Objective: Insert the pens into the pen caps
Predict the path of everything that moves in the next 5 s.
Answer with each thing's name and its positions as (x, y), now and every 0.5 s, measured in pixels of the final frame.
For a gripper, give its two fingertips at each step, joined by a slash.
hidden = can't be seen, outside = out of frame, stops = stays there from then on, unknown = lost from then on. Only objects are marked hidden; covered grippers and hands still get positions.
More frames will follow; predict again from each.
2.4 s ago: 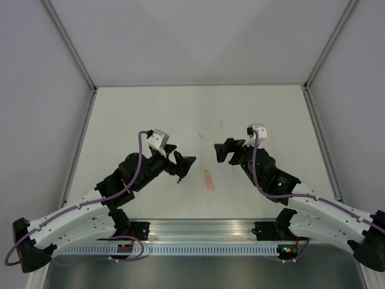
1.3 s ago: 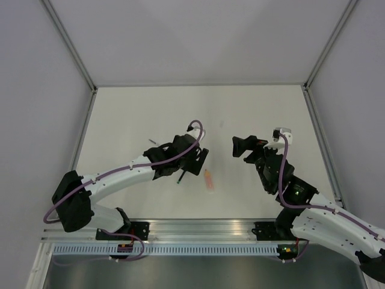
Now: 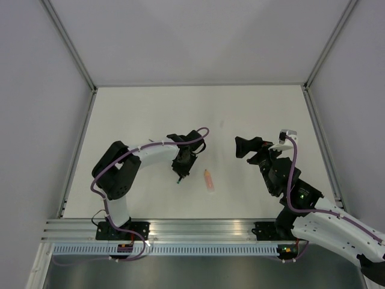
green pen: (184, 172) (184, 165) (192, 165) (202, 166) (204, 166) (206, 167) (206, 167) (199, 164) (180, 158) (175, 153) (173, 151)
robot's left gripper: (181, 176)/(184, 177) (181, 171)/(181, 171) (198, 167)/(198, 167) (202, 170)/(202, 170) (203, 168)/(206, 170) (204, 167)/(209, 172) (208, 171)/(210, 172) (203, 164)/(203, 164) (183, 161)/(183, 161) (179, 155)/(179, 155) (177, 153)/(177, 153)
robot's right gripper: (237, 137)/(256, 140) (230, 139)/(248, 140) (211, 149)/(226, 147) (203, 154)/(213, 152) (203, 154)/(203, 154) (205, 156)/(205, 156) (205, 156)/(205, 156) (205, 148)/(219, 147) (218, 103)/(234, 107) (217, 114)/(227, 117) (221, 120)/(229, 121)

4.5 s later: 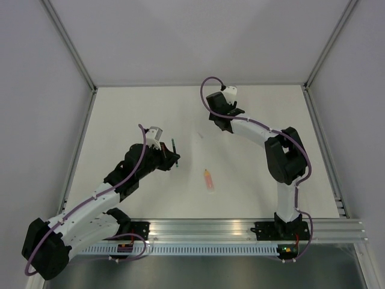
green pen: (175, 153) (173, 151) (173, 151) (173, 151) (173, 151) (175, 152) (185, 157) (192, 168) stops
clear pen cap: hidden hidden hidden hidden hidden hidden hidden (208, 126) (191, 135) (184, 140) (185, 144)
robot's left gripper: (179, 155)/(179, 155) (177, 153)/(177, 153) (176, 154)/(176, 154) (176, 153)/(176, 153) (176, 153)/(176, 153) (178, 154)/(178, 154) (190, 161)/(190, 161) (197, 172)/(197, 172) stops
robot's right gripper: (217, 114)/(227, 117) (221, 120)/(229, 121) (221, 123)/(227, 125) (221, 123)/(225, 123) (223, 123)/(224, 123) (232, 141)/(234, 141) (228, 131)/(229, 131) (207, 126)/(208, 125) (188, 137)/(189, 136) (184, 140)/(185, 139) (186, 145)/(186, 144)

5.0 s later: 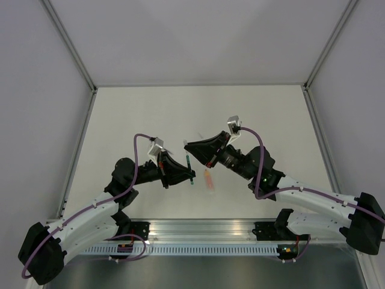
green pen: (189, 169) (189, 170) (188, 172) (188, 173) (186, 169) (187, 169) (187, 170) (189, 173) (192, 174) (195, 172) (197, 171)
clear pen cap: (185, 144) (186, 149) (184, 153) (185, 154) (183, 151) (183, 151) hidden hidden hidden hidden hidden
robot's right gripper: (186, 145)/(186, 144) (186, 149)/(187, 148) (184, 154)/(185, 153) (186, 158)/(187, 157) (184, 168)/(190, 159) (174, 152)/(186, 138) (177, 148)/(180, 145) (182, 153)/(182, 153) (185, 152)/(185, 152) (191, 150)/(191, 150) (195, 149)/(195, 149)

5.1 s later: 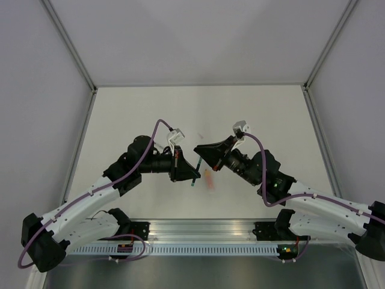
green pen: (197, 171) (198, 176) (164, 178) (162, 177) (162, 177) (162, 177) (162, 177) (164, 178) (167, 181) (177, 172) (183, 171)
robot's left gripper: (200, 172)/(200, 172) (201, 166)/(201, 166) (196, 135)/(196, 135) (185, 139)/(188, 140) (169, 152)/(175, 167) (166, 163)/(167, 177) (165, 171)/(165, 183) (166, 174)/(166, 180) (171, 184)/(171, 184) (181, 170)/(181, 170) (189, 164)/(189, 164)
robot's right gripper: (195, 149)/(195, 149) (196, 156)/(196, 156) (198, 176)/(198, 176) (210, 173)/(210, 173) (233, 168)/(233, 168) (236, 169)/(236, 168) (236, 169)/(236, 168) (237, 168)/(237, 168) (236, 169)/(236, 169) (231, 165)/(231, 165) (218, 143)/(218, 143)

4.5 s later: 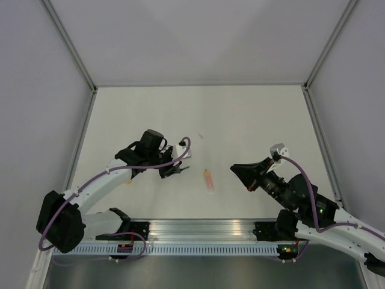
green pen: (177, 172) (183, 171) (188, 171) (190, 171) (189, 172) (189, 172) (189, 172) (189, 171) (188, 170) (187, 168) (185, 167)
robot's left gripper: (180, 171)/(180, 171) (189, 162)/(189, 162) (191, 167)/(191, 167) (191, 168)/(191, 168) (191, 168)/(191, 168) (191, 168)/(191, 168) (190, 168)/(190, 168) (190, 168)/(190, 168) (189, 166)/(189, 166) (188, 166)/(188, 166) (185, 164)/(185, 164)
robot's right gripper: (232, 165)/(232, 165) (219, 144)/(219, 144) (195, 140)/(195, 140) (185, 137)/(185, 137) (184, 140)/(184, 140) (183, 146)/(183, 146) (182, 148)/(182, 148) (181, 151)/(182, 150) (179, 160)/(186, 152) (184, 169)/(193, 154) (182, 181)/(187, 169)

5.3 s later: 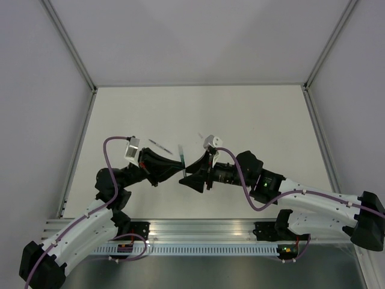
green pen: (183, 167) (182, 166) (185, 170) (188, 174) (190, 177) (189, 175) (188, 173) (186, 170) (185, 167) (183, 160) (189, 159)
clear pen cap: (180, 150) (179, 149) (182, 153) (184, 157) (185, 160) (183, 160) (181, 159) (178, 156) (178, 154) (181, 145) (188, 143)
robot's left gripper: (184, 164)/(184, 164) (183, 161)/(183, 166) (187, 151)/(189, 163) (187, 148)/(188, 165) (190, 160)/(190, 161) (187, 162)/(187, 162) (185, 160)/(185, 160) (183, 158)/(183, 158) (182, 157)/(182, 157) (182, 157)/(182, 159) (185, 158)/(183, 176)
robot's right gripper: (179, 180)/(183, 170) (178, 175)/(178, 175) (185, 178)/(185, 178) (188, 183)/(188, 183) (187, 185)/(187, 185) (188, 182)/(188, 182) (185, 179)/(185, 179) (187, 176)/(187, 176) (186, 174)/(186, 174) (180, 169)/(180, 169) (185, 160)/(185, 160)

